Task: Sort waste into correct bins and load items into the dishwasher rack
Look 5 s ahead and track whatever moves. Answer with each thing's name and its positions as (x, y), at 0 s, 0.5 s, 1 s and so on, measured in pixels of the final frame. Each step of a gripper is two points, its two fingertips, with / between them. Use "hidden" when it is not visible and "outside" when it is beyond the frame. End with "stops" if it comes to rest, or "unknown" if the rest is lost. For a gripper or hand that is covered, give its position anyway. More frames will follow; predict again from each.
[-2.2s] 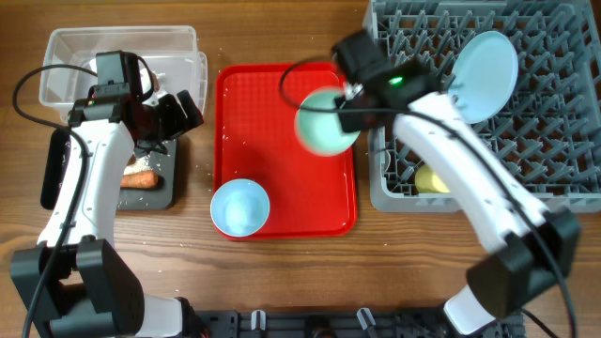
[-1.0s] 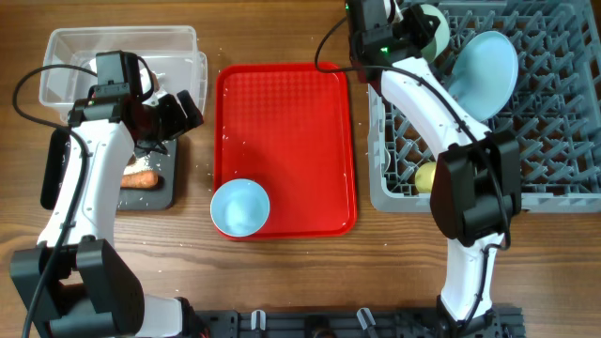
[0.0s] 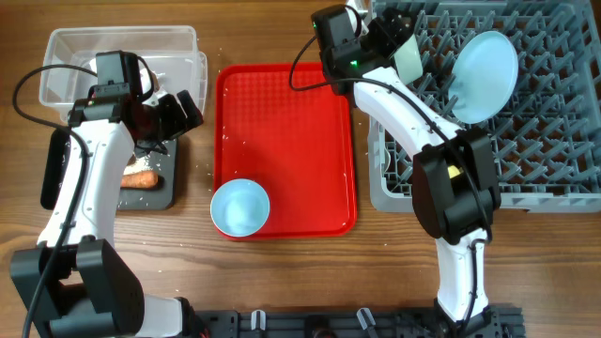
light blue bowl: (239, 207) (239, 207) (239, 207) (239, 207) (241, 207) (247, 207) (283, 183) (363, 114) (422, 86) (436, 97) (432, 95)
robot's right gripper: (391, 42)/(414, 15) (328, 93)/(359, 61) (278, 170)/(307, 152) (275, 189)/(304, 174) (271, 197)/(294, 185) (270, 200)/(286, 189) (301, 187)/(301, 187) (397, 106)/(397, 106) (483, 67)/(483, 67) (451, 95)/(451, 95) (420, 111)/(443, 100)

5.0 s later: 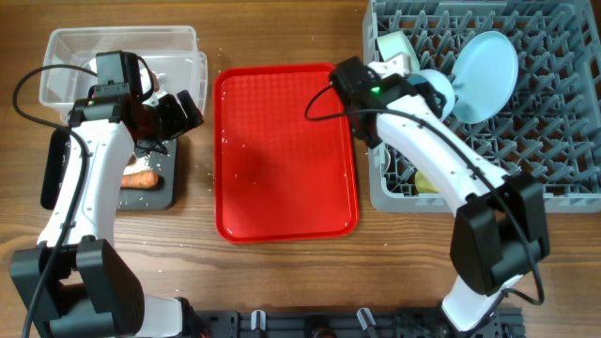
light blue bowl: (432, 95) (418, 118) (405, 141) stops
robot's left gripper: (160, 136)/(200, 115) (160, 136)/(200, 115) (160, 136)/(200, 115) (160, 136)/(200, 115) (160, 136)/(199, 115) (160, 136)/(199, 115) (160, 136)/(199, 115) (160, 136)/(199, 115) (125, 66)/(173, 52) (146, 160)/(196, 159) (162, 178)/(208, 178)
robot's right gripper: (420, 111)/(443, 100) (380, 133)/(412, 112) (326, 102)/(376, 78) (292, 122)/(339, 87) (417, 77)/(490, 48) (411, 176)/(462, 164) stops

